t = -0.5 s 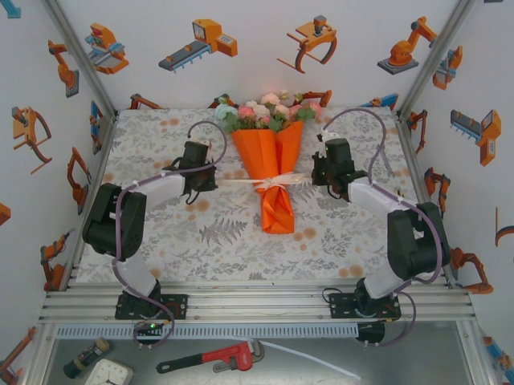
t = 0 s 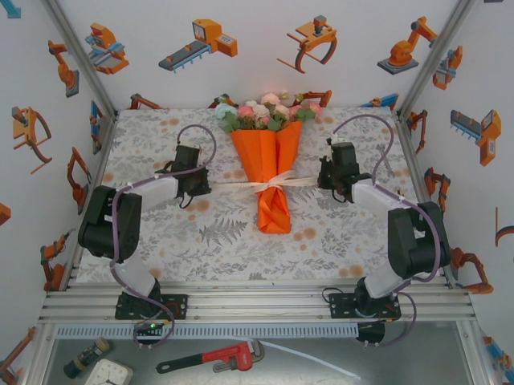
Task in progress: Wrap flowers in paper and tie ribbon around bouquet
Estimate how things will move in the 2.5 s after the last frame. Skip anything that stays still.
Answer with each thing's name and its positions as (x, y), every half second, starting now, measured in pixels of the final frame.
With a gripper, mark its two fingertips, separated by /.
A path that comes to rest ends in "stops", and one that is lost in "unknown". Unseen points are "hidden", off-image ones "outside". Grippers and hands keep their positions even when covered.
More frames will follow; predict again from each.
robot's left gripper: (204, 178)/(204, 178) (201, 182)/(201, 182) (201, 181)/(202, 181) (169, 162)/(192, 160) (136, 189)/(163, 185) (137, 184)/(165, 180)
robot's right gripper: (325, 170)/(325, 170) (331, 176)/(331, 176) (332, 178)/(332, 178) (355, 155)/(373, 161) (354, 178)/(380, 185) (350, 180)/(376, 185)

